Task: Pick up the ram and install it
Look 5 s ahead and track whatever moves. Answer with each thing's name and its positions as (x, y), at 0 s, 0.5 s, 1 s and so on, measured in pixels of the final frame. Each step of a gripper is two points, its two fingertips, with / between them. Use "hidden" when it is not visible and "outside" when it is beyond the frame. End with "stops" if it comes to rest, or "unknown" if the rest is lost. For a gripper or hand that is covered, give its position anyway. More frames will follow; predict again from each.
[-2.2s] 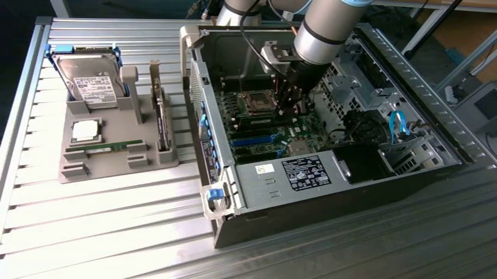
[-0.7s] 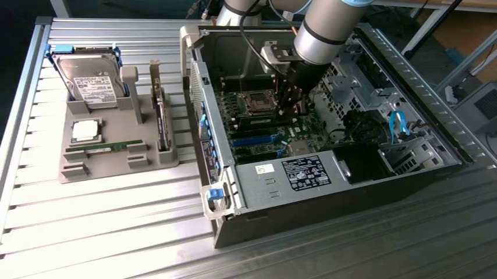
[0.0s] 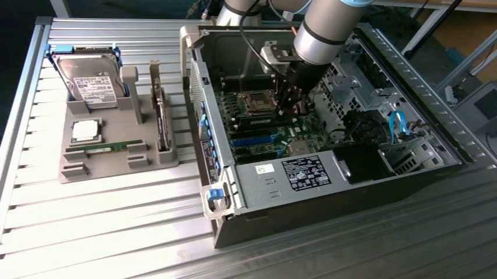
gripper: (266, 122)/(267, 123) (266, 122)/(267, 123) (266, 122)/(266, 123) (266, 122)/(266, 123) (266, 122)/(266, 123) (266, 121)/(267, 125) (266, 121)/(267, 125) (266, 120)/(267, 123) (267, 117)/(268, 120) (268, 113)/(270, 117) (270, 110)/(271, 113)

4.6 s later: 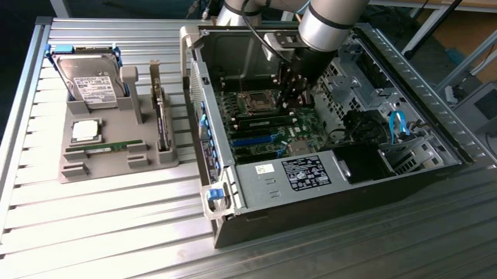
gripper: (269, 112)/(270, 116) (270, 109)/(271, 112) (272, 105)/(273, 109) (273, 101)/(274, 105) (274, 98)/(276, 101) (276, 93)/(277, 97) (277, 90)/(279, 93) (278, 87)/(280, 91) stops

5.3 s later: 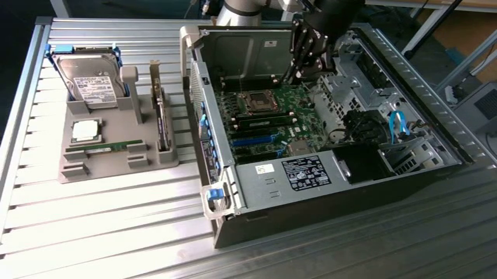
gripper: (279, 85)/(281, 88) (279, 85)/(281, 88) (280, 86)/(280, 86) (285, 86)/(285, 86) (290, 86)/(290, 86) (293, 86)/(293, 86) (295, 86)/(295, 86) (295, 86)/(295, 86) (294, 87)/(294, 88) (292, 91)/(292, 91) (291, 93)/(291, 93)

